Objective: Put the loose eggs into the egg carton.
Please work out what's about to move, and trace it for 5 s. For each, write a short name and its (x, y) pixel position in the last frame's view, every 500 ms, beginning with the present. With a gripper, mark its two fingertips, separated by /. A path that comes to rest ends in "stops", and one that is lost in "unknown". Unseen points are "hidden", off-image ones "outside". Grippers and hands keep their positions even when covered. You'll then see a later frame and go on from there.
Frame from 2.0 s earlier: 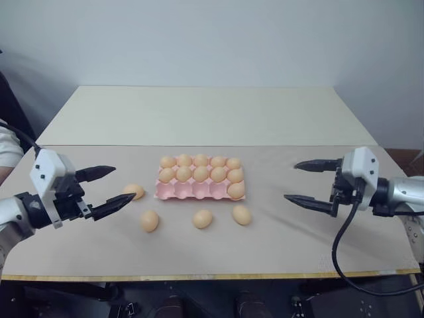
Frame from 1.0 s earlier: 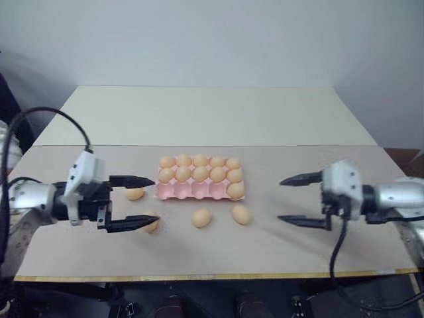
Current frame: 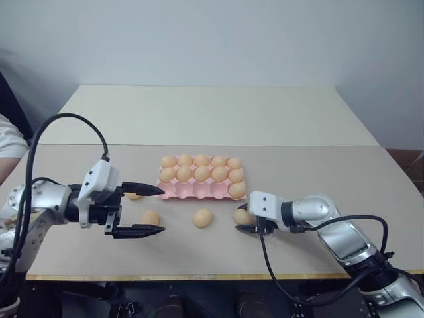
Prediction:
brown egg: (243, 216) (226, 184) (220, 190) stops
brown egg: (202, 218) (202, 218) (202, 218) (202, 218) (202, 218) (202, 218) (199, 209) (194, 193) (201, 179) (200, 188) (200, 188)
left gripper: (166, 193)/(166, 229) (152, 158)/(160, 191) (152, 159)/(160, 192) (129, 179)/(136, 211) (132, 194)/(135, 229) (150, 204)/(147, 243) (148, 192)/(148, 230) (140, 170)/(144, 206) (141, 170)/(147, 205) (136, 183)/(144, 215) (121, 189)/(127, 222)
right gripper: (237, 209)/(235, 227) (222, 174)/(216, 191) (224, 164)/(215, 190) (274, 183)/(269, 214) (254, 187)/(253, 220) (205, 198)/(209, 231) (193, 197)/(196, 222) (187, 185)/(187, 202) (205, 169)/(200, 189) (248, 164)/(238, 192) (284, 175)/(277, 205)

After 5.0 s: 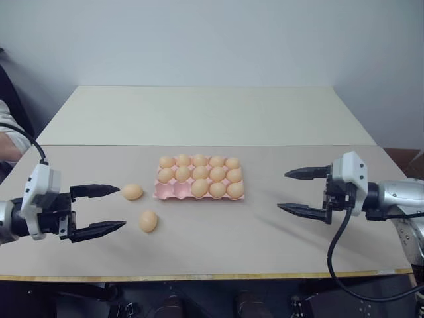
brown egg: (150, 221) (150, 221) (150, 221) (155, 213) (184, 174) (185, 188) stops
left gripper: (121, 189)/(127, 222) (125, 196)/(132, 229) (149, 204)/(153, 235) (158, 202)/(163, 223) (184, 164)/(192, 184) (189, 167)/(195, 193) (130, 167)/(138, 196) (119, 188)/(126, 220) (113, 170)/(132, 190) (131, 177)/(145, 192) (140, 181)/(148, 191)
right gripper: (284, 175)/(277, 205) (280, 173)/(273, 204) (271, 176)/(267, 210) (268, 173)/(265, 207) (264, 166)/(259, 200) (268, 162)/(261, 196) (267, 168)/(261, 199) (266, 178)/(264, 211) (265, 177)/(263, 211) (264, 176)/(262, 211) (266, 173)/(262, 208)

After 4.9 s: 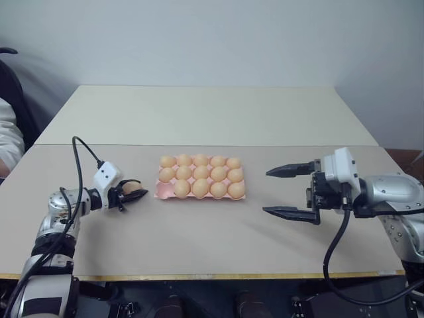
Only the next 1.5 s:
brown egg: (132, 189) (144, 189) (156, 189) (165, 189)
left gripper: (140, 182)/(148, 191) (137, 175)/(147, 190) (133, 167)/(145, 189) (123, 166)/(135, 195)

